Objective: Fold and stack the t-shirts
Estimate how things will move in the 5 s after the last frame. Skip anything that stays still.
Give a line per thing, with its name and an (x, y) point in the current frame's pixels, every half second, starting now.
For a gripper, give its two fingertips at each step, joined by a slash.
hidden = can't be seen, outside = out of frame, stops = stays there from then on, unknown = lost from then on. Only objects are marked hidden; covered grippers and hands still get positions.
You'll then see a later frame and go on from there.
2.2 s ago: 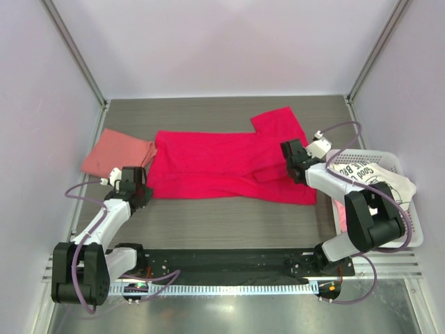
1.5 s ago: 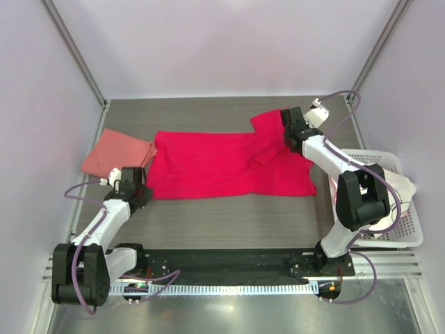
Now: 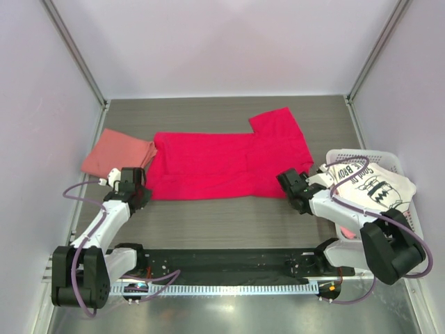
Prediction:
red t-shirt: (235, 161) (234, 162) (234, 167) (236, 173) stops
folded salmon t-shirt: (118, 157) (118, 157) (118, 157) (118, 157) (118, 157) (118, 157) (118, 157) (111, 160) (106, 163) stops
robot's left gripper: (147, 197)/(147, 197) (146, 198)/(146, 197) (144, 194)/(144, 194) (139, 219)/(151, 199) (131, 176)/(148, 158) (149, 154)/(164, 139) (148, 146)/(163, 131) (133, 149)/(145, 133) (142, 147)/(156, 134) (149, 148)/(158, 140) (158, 144)/(158, 144)
robot's right gripper: (291, 189)/(299, 199) (304, 194)/(304, 194) (311, 184)/(311, 184) (313, 188)/(322, 199) (297, 140)/(308, 147) (285, 121)/(297, 126) (287, 118)/(298, 123) (284, 115)/(293, 119) (288, 116)/(288, 116) stops

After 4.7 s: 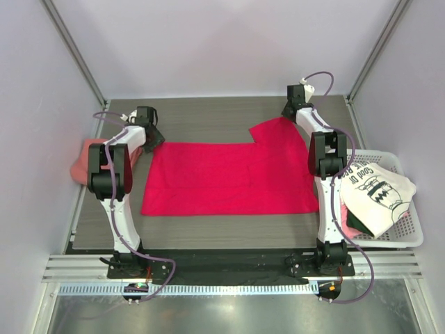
red t-shirt: (236, 175) (236, 175) (236, 175) (236, 174) (237, 173) (236, 173) (236, 173) (235, 174) (233, 176) (231, 180) (230, 183)
robot's left gripper: (153, 150)/(160, 144) (157, 143)/(158, 143) (153, 143)/(157, 140) (159, 141)/(159, 140) (159, 143)/(159, 143) (159, 134)/(159, 134) (160, 134)/(160, 134) (159, 138)/(159, 138) (156, 142)/(156, 142) (157, 149)/(157, 149) (154, 147)/(154, 147)
robot's right gripper: (288, 116)/(288, 116) (289, 118)/(289, 118) (292, 115)/(292, 115) (291, 113)/(291, 113) (292, 113)/(292, 113) (299, 117)/(299, 117) (299, 115)/(299, 115) (304, 115)/(304, 115) (310, 127)/(310, 127) (318, 142)/(318, 142) (321, 155)/(321, 155)

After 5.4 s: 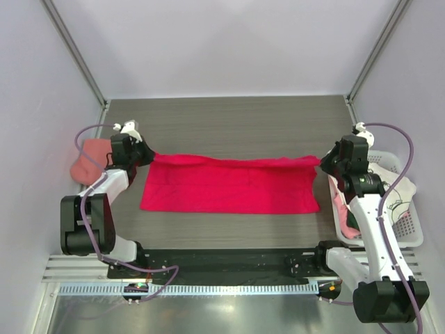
robot's left gripper: (154, 153)/(154, 153) (152, 158)/(152, 157) (136, 159)/(149, 153) (133, 168)/(148, 151) (166, 168)/(183, 155) (207, 157)/(226, 148) (244, 163)/(256, 161) (260, 175)/(265, 175) stops
robot's right gripper: (324, 160)/(324, 160) (327, 174)/(327, 174) (320, 172)/(329, 179) (278, 171)/(280, 172) (260, 163)/(260, 163) (253, 187)/(253, 187) (277, 178)/(280, 179) (283, 172)/(291, 175) (279, 175)/(280, 175) (273, 184)/(273, 184) (266, 187)/(276, 191)

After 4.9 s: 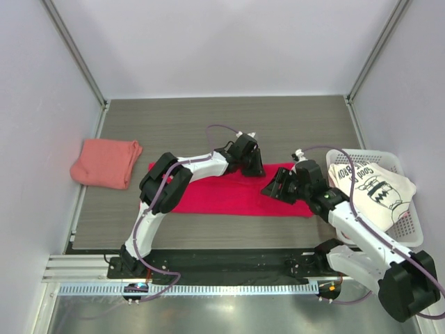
red t-shirt: (231, 189) (231, 189) (231, 189) (236, 176) (241, 162) (241, 162) (241, 163) (240, 167) (236, 174) (232, 178) (232, 179)
robot's left gripper: (261, 175)/(265, 175) (257, 177)/(262, 176) (246, 172)/(253, 171) (218, 163)/(227, 160) (186, 152)/(197, 146) (162, 173)/(171, 165) (166, 173)/(167, 172) (164, 178)/(164, 177) (160, 194)/(161, 193) (160, 203)/(160, 203) (160, 202)/(160, 202)
robot's right gripper: (262, 192)/(271, 195) (279, 190)/(284, 192) (276, 180)/(281, 182) (283, 162)/(288, 164) (256, 132)/(267, 136) (215, 148)/(224, 149) (204, 159)/(210, 159) (207, 169)/(213, 170) (202, 174)/(210, 173) (178, 192)/(185, 190) (175, 201)/(180, 199)

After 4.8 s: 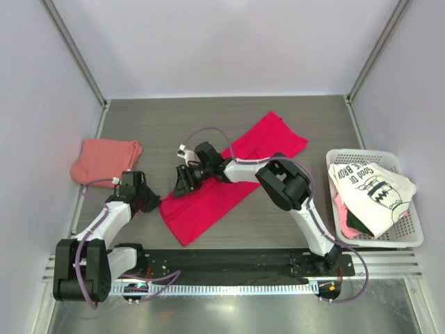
red t-shirt: (232, 179) (232, 179) (232, 179) (232, 180) (232, 179) (235, 175) (240, 173) (243, 174) stops
robot's left gripper: (160, 202)/(160, 202) (160, 202)/(160, 202) (158, 203)/(158, 203) (159, 206)/(159, 206) (161, 207)/(161, 206) (174, 210)/(174, 210) (196, 226)/(196, 226) (209, 240)/(215, 236) (194, 229)/(211, 219) (196, 203)/(211, 196) (219, 188)/(226, 184)
robot's right gripper: (173, 198)/(179, 196) (186, 215)/(191, 211) (191, 198)/(197, 195) (261, 162)/(273, 166) (286, 154)/(295, 160) (287, 138)/(287, 138) (276, 124)/(277, 124) (263, 117)/(264, 118) (261, 125)/(271, 130) (265, 186)/(274, 188) (270, 222)/(278, 224)

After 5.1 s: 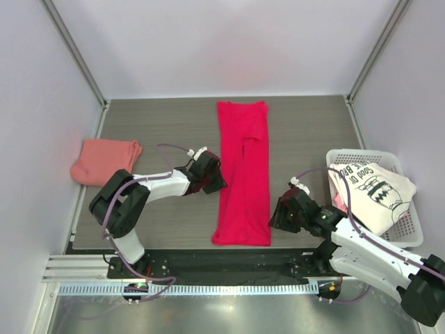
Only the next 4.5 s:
robot's left gripper: (220, 188)/(226, 185) (220, 180)/(221, 180) (203, 203)/(213, 198) (210, 228)/(217, 226) (217, 239)/(223, 237) (218, 242)/(218, 242) (207, 235)/(218, 232) (208, 234)/(220, 232) (220, 235)/(222, 235) (219, 237)/(220, 236)
robot's right gripper: (269, 224)/(277, 226) (268, 232)/(275, 233) (265, 239)/(269, 240) (269, 239)/(269, 239) (270, 239)/(270, 239) (271, 238)/(271, 238) (269, 231)/(269, 231) stops

